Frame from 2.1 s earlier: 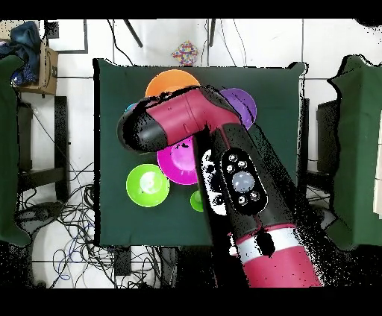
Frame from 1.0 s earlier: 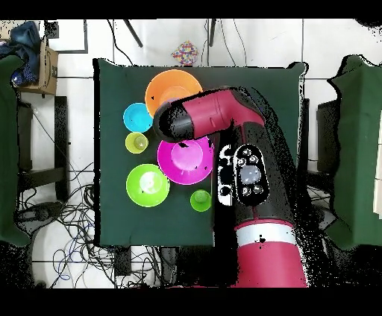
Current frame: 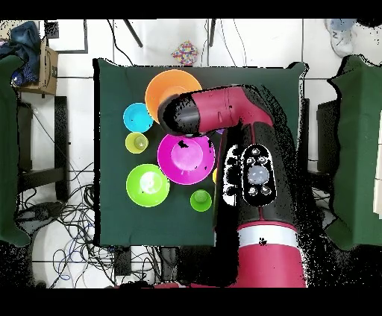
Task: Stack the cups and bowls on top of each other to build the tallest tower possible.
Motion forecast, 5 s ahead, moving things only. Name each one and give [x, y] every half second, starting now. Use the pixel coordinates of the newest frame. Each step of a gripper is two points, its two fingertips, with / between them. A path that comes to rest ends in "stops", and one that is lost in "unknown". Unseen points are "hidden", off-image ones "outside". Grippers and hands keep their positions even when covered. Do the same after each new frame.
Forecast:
gripper: [203, 106]/[215, 106] [200, 98]/[214, 98] [188, 89]/[202, 90] [186, 92]/[199, 93] [184, 96]/[196, 96] [181, 96]/[194, 96] [180, 95]/[192, 95] [178, 88]/[191, 89] [180, 85]/[193, 84] [183, 87]/[196, 86] [184, 93]/[196, 92]

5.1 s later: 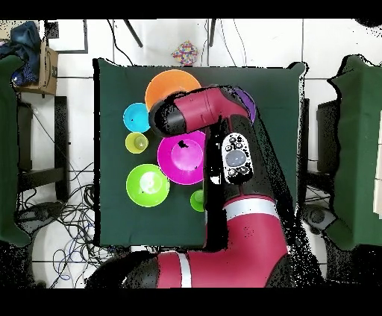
orange bowl: [174, 98] [174, 98] [174, 98] [174, 98] [174, 98] [174, 98] [174, 98] [174, 99] [171, 100] [170, 101] [167, 106]
translucent blue cup: hidden [174, 110] [174, 110] [174, 110] [174, 110] [174, 110] [174, 109] [173, 111] [172, 111] [172, 112] [167, 115]
gripper: [186, 99]/[198, 97] [191, 106]/[202, 104] [192, 107]/[203, 105] [191, 107]/[203, 105] [191, 107]/[203, 106] [193, 111]/[204, 108] [191, 115]/[201, 111] [192, 110]/[197, 108] [192, 109]/[197, 108] [192, 110]/[195, 109] [192, 104]/[192, 104]

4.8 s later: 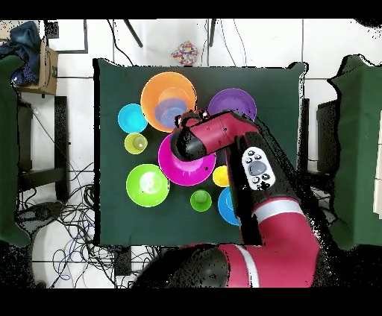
orange bowl: [169, 102] [165, 109] [160, 113] [151, 109] [151, 110] [163, 118] [169, 127] [166, 138] [165, 149] [172, 149] [182, 151]
translucent blue cup: [171, 113] [164, 117] [155, 118] [144, 114] [144, 116] [157, 124] [163, 134] [159, 145] [159, 156] [167, 155] [178, 157]
gripper: [192, 109]/[194, 109] [191, 103]/[191, 103] [181, 100]/[181, 100] [174, 96]/[174, 96] [177, 95]/[177, 95] [193, 101]/[193, 101] [199, 108]/[199, 108] [190, 119]/[190, 119] [192, 128]/[192, 128] [193, 132]/[193, 132] [184, 133]/[199, 127]

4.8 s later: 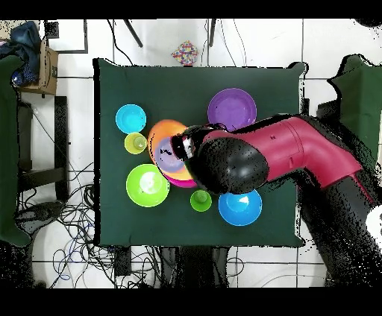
orange bowl: [175, 150] [192, 154] stops
translucent blue cup: [171, 154] [187, 161] stops
gripper: [185, 133]/[200, 128] [181, 132]/[196, 127] [180, 132]/[195, 126] [177, 120]/[191, 113] [180, 107]/[194, 99] [183, 105]/[196, 97] [185, 101]/[197, 93] [191, 93]/[202, 85] [194, 87]/[204, 79] [203, 91]/[214, 83] [210, 101]/[222, 93]

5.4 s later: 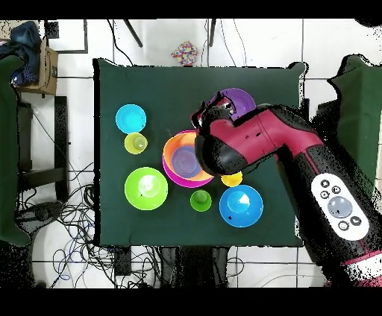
orange bowl: [192, 156] [192, 156] [192, 156] [192, 156] [192, 156] [192, 156] [192, 156] [192, 157] [189, 162] [189, 165] [190, 167]
magenta bowl: [190, 159] [190, 159] [190, 159] [190, 159] [190, 159] [190, 159] [190, 159] [190, 160] [189, 165] [189, 168] [190, 170]
gripper: [200, 99]/[212, 92] [188, 98]/[199, 90] [187, 102]/[198, 95] [187, 109]/[198, 101] [193, 114]/[203, 106] [195, 115]/[205, 107] [195, 120]/[204, 112] [193, 129]/[200, 120] [185, 132]/[189, 122] [185, 132]/[189, 123] [192, 129]/[195, 120]

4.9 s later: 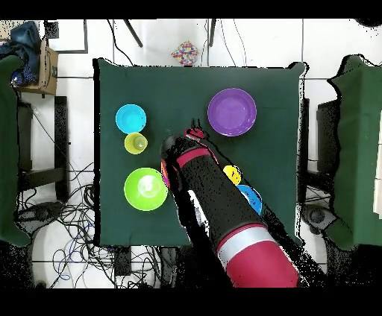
orange bowl: [190, 166] [192, 170] [192, 176] [191, 182] [192, 186] [194, 191] [194, 193] stops
magenta bowl: [190, 169] [191, 174] [191, 179] [191, 184] [192, 187] [193, 191] [193, 193] [193, 193] [193, 193] hidden [194, 194]
gripper: [188, 131]/[192, 121] [193, 133]/[197, 124] [194, 134]/[194, 134] [183, 147]/[187, 140] [182, 148]/[186, 139] [185, 147]/[185, 147] [188, 151]/[188, 151] [191, 147]/[196, 138] [188, 158]/[191, 148] [195, 159]/[195, 159] [212, 160]/[212, 160]

